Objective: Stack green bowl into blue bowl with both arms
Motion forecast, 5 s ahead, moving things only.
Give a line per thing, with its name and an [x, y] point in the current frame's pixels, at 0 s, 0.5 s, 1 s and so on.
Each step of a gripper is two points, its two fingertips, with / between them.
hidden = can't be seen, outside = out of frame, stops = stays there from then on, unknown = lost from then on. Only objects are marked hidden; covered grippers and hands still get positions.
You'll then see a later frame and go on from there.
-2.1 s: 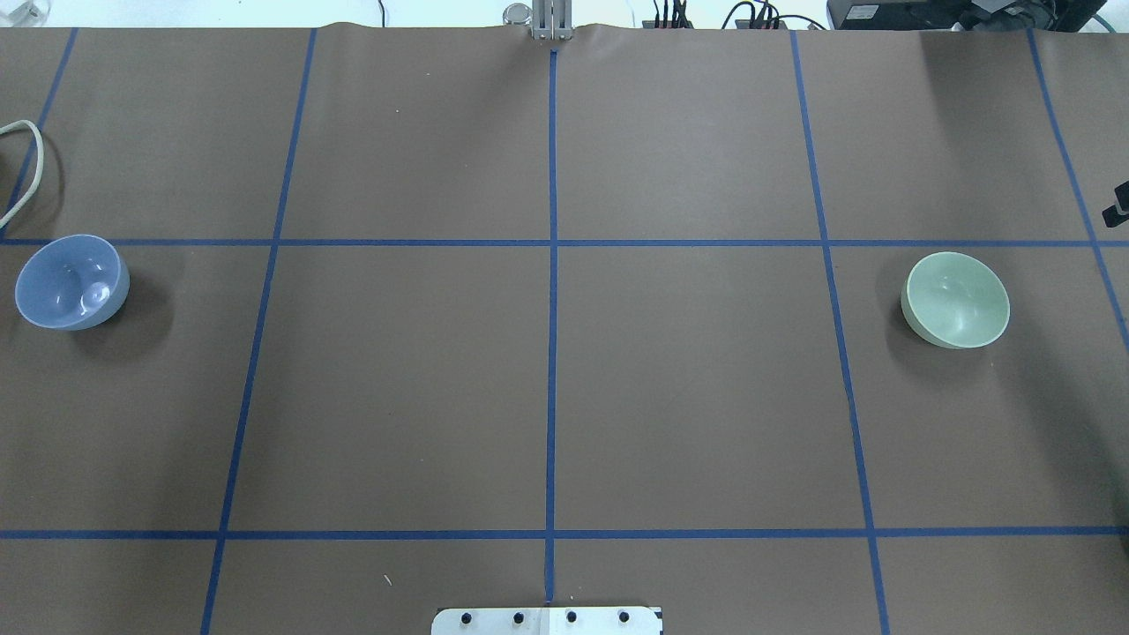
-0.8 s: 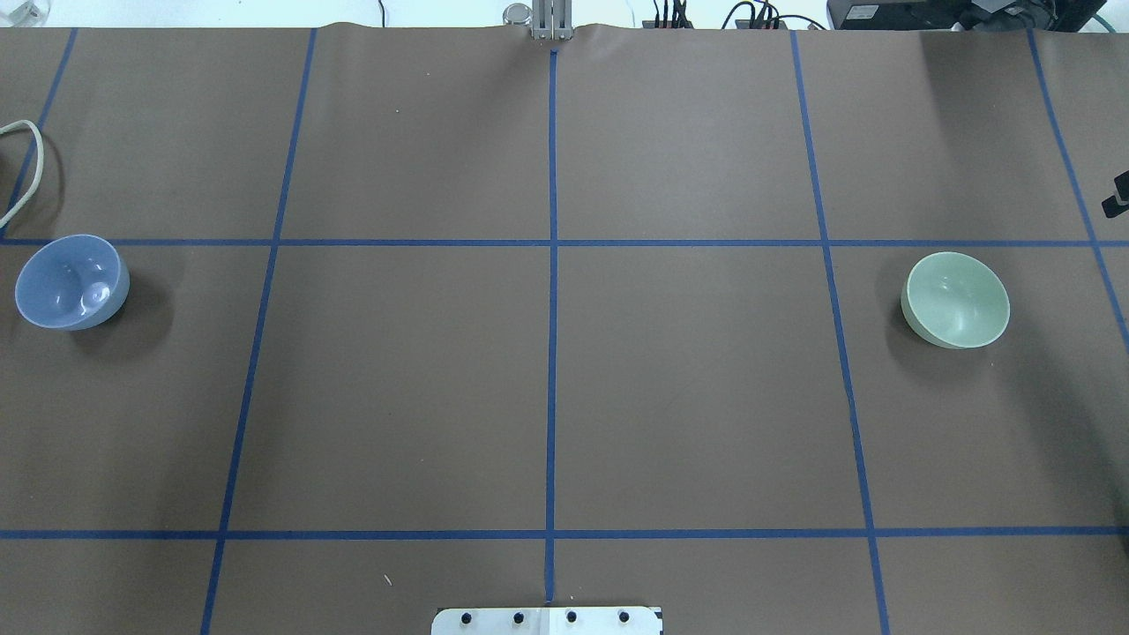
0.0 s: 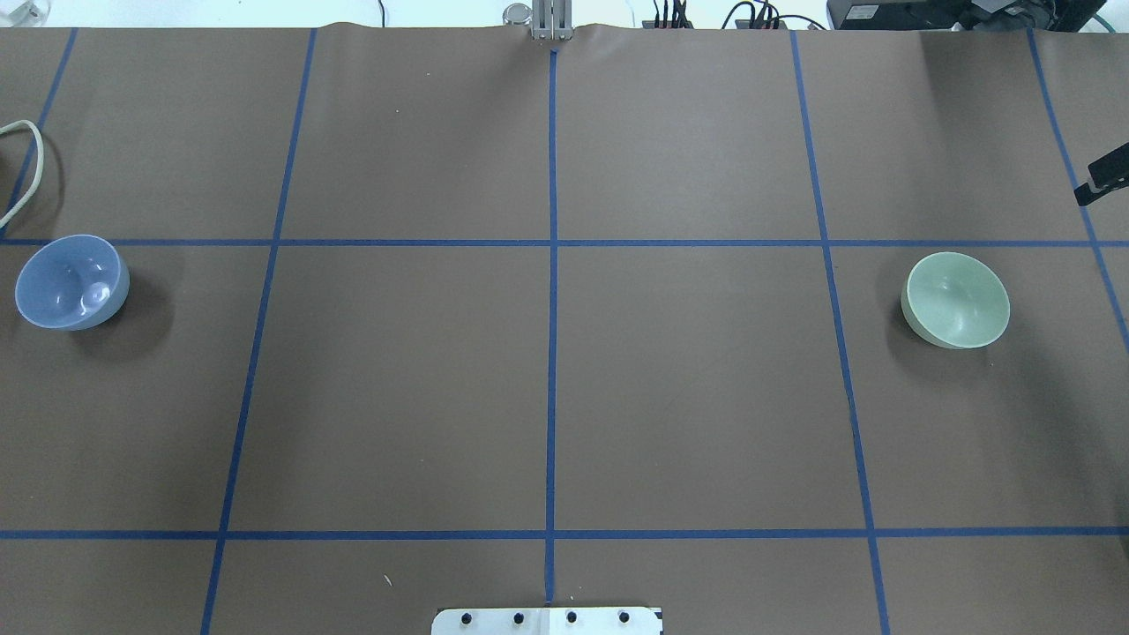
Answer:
blue bowl: [72, 282] [72, 282] [72, 282] [72, 282] [72, 282] [72, 282] [72, 282] [72, 282] [80, 278] [95, 277] [141, 248]
robot's left gripper: outside outside outside outside outside/[29, 238] outside/[47, 254] [5, 265]/[61, 270] [25, 275]/[64, 279] [51, 276]/[54, 276] [64, 274]/[66, 275] [110, 254]/[113, 254]
robot's right gripper: [1079, 201]/outside [1030, 230]/[1093, 227] [996, 252]/[1058, 249] [993, 258]/[1055, 256] [992, 274]/[1053, 272] [992, 282]/[1053, 280] stops

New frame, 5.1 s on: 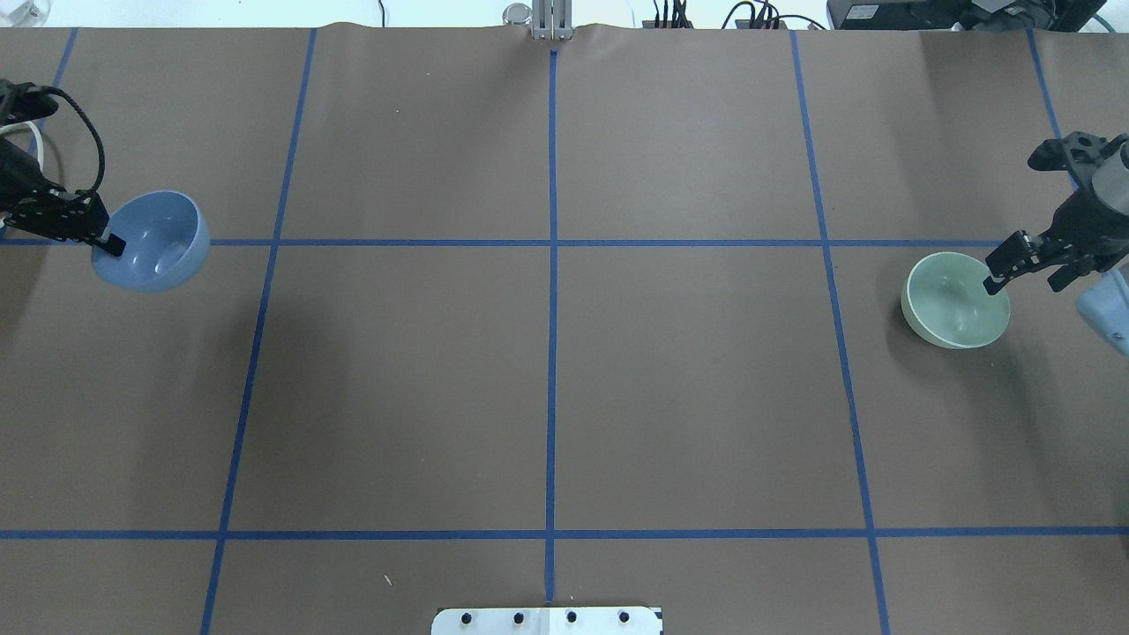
blue bowl: [150, 242] [243, 241] [323, 253] [380, 267] [443, 281] [507, 296] [538, 311] [546, 320] [548, 324] stops
green bowl: [954, 300] [954, 300] [950, 301] [935, 294] [907, 274] [862, 226] [827, 207] [818, 208] [810, 205] [802, 202] [765, 202]
robot's left gripper: [120, 250]/[123, 250] [200, 251]/[203, 250] [295, 267]/[298, 267] [332, 280]/[335, 280] [403, 294]/[406, 294] [468, 308]/[471, 307] [492, 324]/[495, 324] [499, 333]/[503, 332] [502, 334]/[505, 333] [496, 339]/[516, 336] [450, 317]/[510, 302]
robot's right gripper: [990, 290]/[1050, 287] [979, 299]/[1036, 295] [971, 300]/[1010, 298] [980, 299]/[982, 299] [948, 276]/[951, 276] [901, 224]/[903, 224] [867, 214]/[869, 215] [860, 214]/[863, 214] [860, 213]/[862, 214] [859, 212]/[861, 212] [815, 207]/[818, 207]

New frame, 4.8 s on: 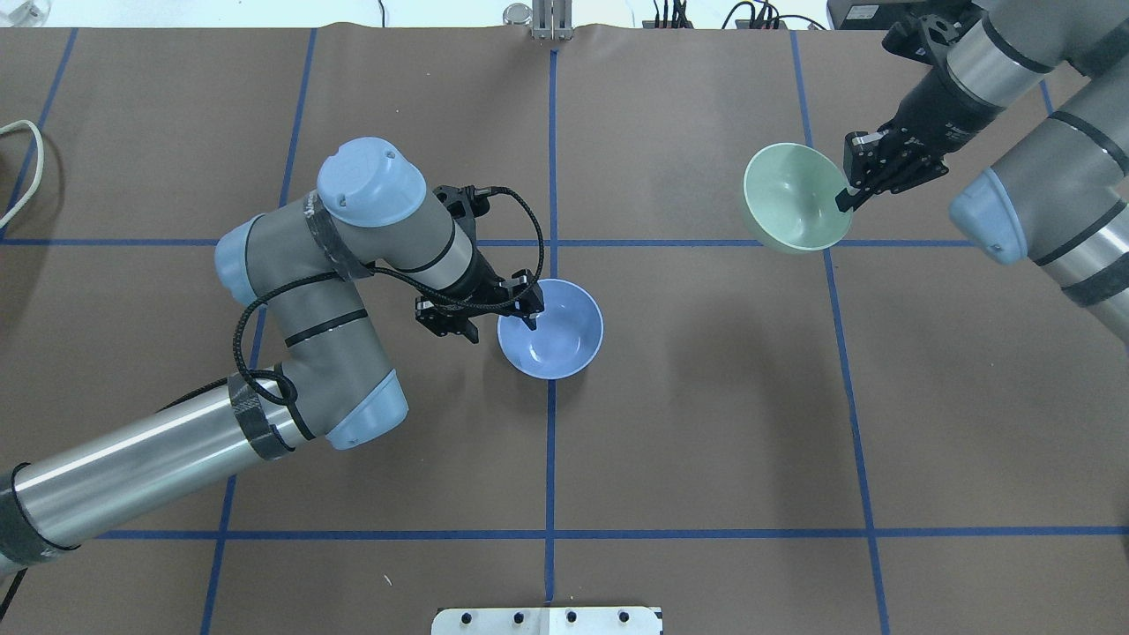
green bowl: [797, 199] [708, 206] [634, 238] [589, 286] [566, 305] [554, 312] [548, 318] stops
robot's left gripper: [477, 334]/[527, 323] [368, 270]/[429, 254] [212, 231]/[271, 226] [123, 234]/[181, 238] [44, 250]/[104, 261] outside/[58, 267] stops
robot's right gripper: [838, 207]/[841, 208] [758, 216]/[761, 217] [685, 249]/[688, 250] [641, 294]/[644, 295] [618, 313]/[621, 313] [607, 317]/[610, 317] [601, 324]/[604, 325] [596, 322]/[599, 323] [598, 323]/[601, 323] [581, 319]/[620, 321] [589, 275]/[656, 279]

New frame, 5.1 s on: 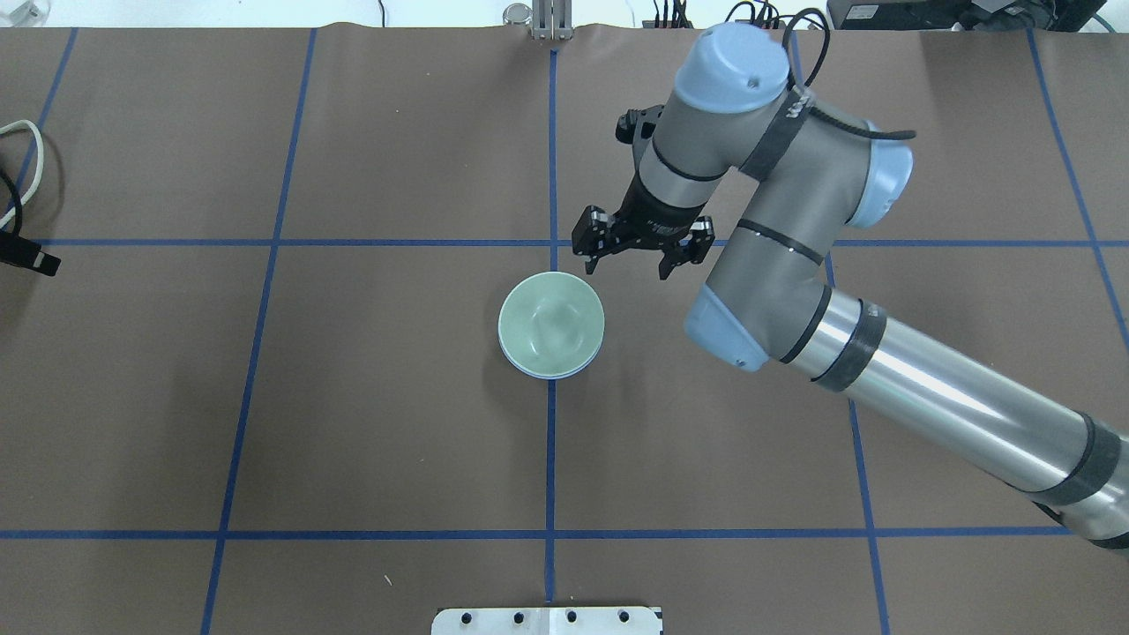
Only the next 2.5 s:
robot's left gripper: outside/[51, 265] outside outside outside outside outside
robot's right gripper: [606, 257]/[673, 261] [791, 159]/[853, 160] [989, 119]/[1051, 111] [1119, 144]/outside outside outside

